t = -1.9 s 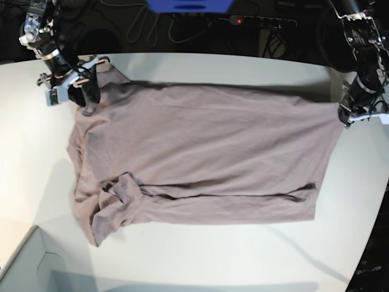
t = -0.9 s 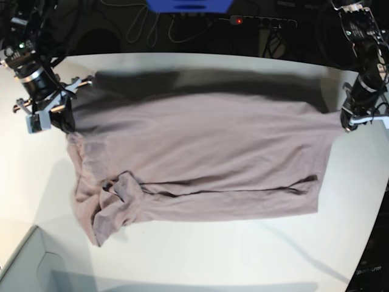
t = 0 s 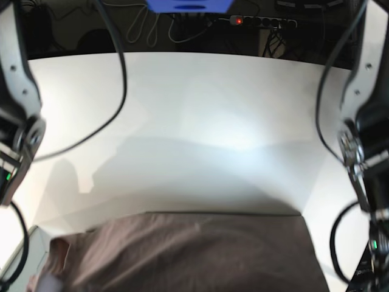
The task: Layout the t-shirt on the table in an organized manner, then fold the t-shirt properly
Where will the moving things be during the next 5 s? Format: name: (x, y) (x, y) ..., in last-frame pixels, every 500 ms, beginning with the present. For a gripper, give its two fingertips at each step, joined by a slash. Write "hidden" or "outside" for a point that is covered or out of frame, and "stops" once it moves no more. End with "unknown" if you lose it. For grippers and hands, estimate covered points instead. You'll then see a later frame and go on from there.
mauve t-shirt: (185, 265) (173, 282) (169, 240) (188, 174) (190, 164) (190, 161) stops
robot's left gripper: outside outside (326, 221)/(325, 222) (340, 133)/(340, 134) (337, 101)/(337, 102) (330, 97)/(330, 99) (344, 91)/(340, 103) (341, 74)/(336, 90) (337, 82)/(334, 95) (331, 90)/(331, 90) (332, 93)/(332, 93)
robot's right gripper: outside outside (38, 222)/(37, 222) (63, 127)/(62, 128) (68, 105)/(68, 105) (72, 105)/(64, 107) (60, 103)/(45, 104) (46, 93)/(30, 93) (67, 75)/(46, 75) (88, 73)/(68, 74) (119, 107)/(98, 114)

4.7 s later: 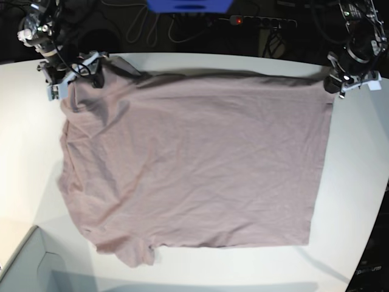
robot's left gripper: (331, 90)/(331, 90) (331, 93)/(331, 93) (332, 93)/(332, 94) (332, 97)/(332, 97) (332, 97)/(332, 98) (334, 99)/(334, 99) (347, 98)/(347, 99) (352, 103)/(352, 104) (351, 102)/(351, 103) (351, 102)/(351, 103) (351, 95)/(351, 96)
robot's right gripper: (100, 85)/(80, 87) (112, 112)/(90, 120) (68, 92)/(48, 94) (85, 87)/(65, 90) (75, 65)/(74, 65) (119, 36)/(118, 36) (103, 29)/(85, 34) (96, 49)/(76, 51) (111, 62)/(91, 65) (110, 57)/(100, 58) (78, 62)/(77, 62)

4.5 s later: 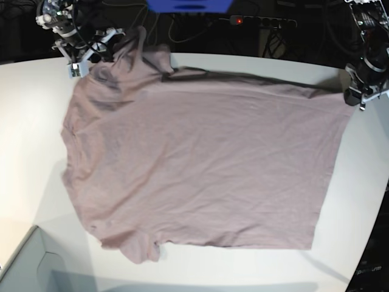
mauve t-shirt: (196, 157) (194, 153) (191, 149) (189, 152) (188, 171) (188, 174) stops
robot's left gripper: (351, 102)/(351, 103) (351, 95)/(351, 96) (342, 86)/(342, 87) (346, 105)/(346, 106) (350, 146)/(350, 147) (342, 154)/(342, 154) (343, 162)/(343, 163) (340, 145)/(340, 168) (335, 123)/(335, 146) (328, 130)/(328, 131) (330, 130)/(330, 130)
robot's right gripper: (110, 57)/(100, 58) (78, 62)/(77, 62) (74, 55)/(73, 55) (78, 94)/(76, 94) (73, 133)/(72, 134) (75, 155)/(74, 155) (92, 167)/(91, 168) (92, 160)/(82, 162) (82, 142)/(66, 144) (63, 127)/(48, 128) (69, 114)/(58, 114)

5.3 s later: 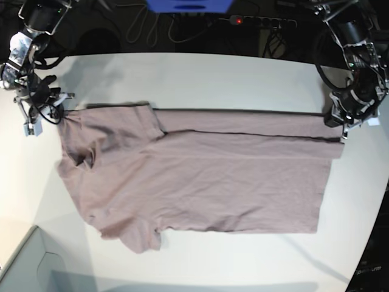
mauve t-shirt: (191, 172) (186, 176) (182, 180) (182, 178) (183, 158) (185, 147) (187, 136) (187, 133) stops
robot's left gripper: (330, 124)/(330, 125) (343, 138)/(343, 138) (337, 151)/(337, 151) (339, 149)/(339, 150) (336, 118)/(336, 119) (334, 98)/(334, 99) (334, 90)/(334, 90) (334, 85)/(334, 86) (336, 81)/(332, 93) (354, 114)/(348, 134) (353, 176)/(343, 196)
robot's right gripper: (61, 115)/(59, 115) (41, 137)/(39, 137) (38, 134)/(36, 134) (32, 160)/(30, 160) (41, 95)/(39, 95) (57, 72)/(54, 72) (56, 65)/(54, 66) (54, 67)/(52, 67) (47, 71)/(36, 72) (44, 136)/(26, 136) (80, 182)/(64, 184)

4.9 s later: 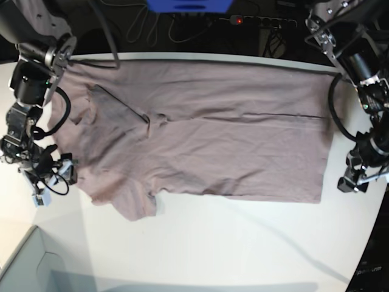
mauve t-shirt: (188, 132) (188, 132) (188, 132) (188, 132) (188, 132) (188, 132) (188, 132) (188, 130) (188, 124) (188, 117) (188, 116)
robot's left gripper: (350, 166)/(343, 186) (346, 185)/(330, 201) (334, 188)/(317, 201) (336, 178)/(319, 190) (322, 178)/(303, 186) (315, 178)/(311, 180) (313, 181)/(312, 182) (315, 173)/(314, 174) (320, 157)/(319, 158) (322, 144)/(313, 147) (343, 157)/(330, 165)
robot's right gripper: (74, 178)/(57, 179) (83, 184)/(67, 186) (80, 171)/(63, 170) (74, 168)/(71, 167) (73, 168)/(72, 168) (73, 168)/(72, 167) (73, 167)/(72, 167) (60, 164)/(59, 164) (55, 139)/(54, 139) (59, 126)/(58, 126) (59, 128)/(58, 128)

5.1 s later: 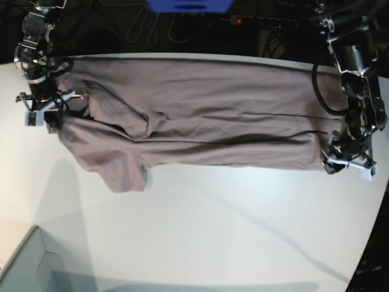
mauve t-shirt: (188, 116) (188, 116) (188, 116) (189, 116) (189, 116) (189, 116) (189, 117) (191, 119) (193, 121) (196, 120) (199, 118)
robot's left gripper: (342, 160)/(329, 169) (326, 164)/(313, 173) (321, 170)/(320, 170) (325, 167)/(324, 167) (324, 166)/(324, 166) (324, 166)/(324, 167) (324, 166)/(324, 167) (328, 181)/(327, 182) (330, 188)/(330, 188) (334, 196)/(334, 197) (324, 201)/(323, 201)
robot's right gripper: (59, 128)/(58, 128) (59, 129)/(58, 129) (60, 128)/(57, 128) (56, 147)/(39, 147) (98, 165)/(81, 168) (96, 166)/(80, 169) (96, 163)/(95, 163) (84, 196)/(82, 196) (92, 188)/(90, 188) (83, 162)/(82, 162) (93, 142)/(91, 142)

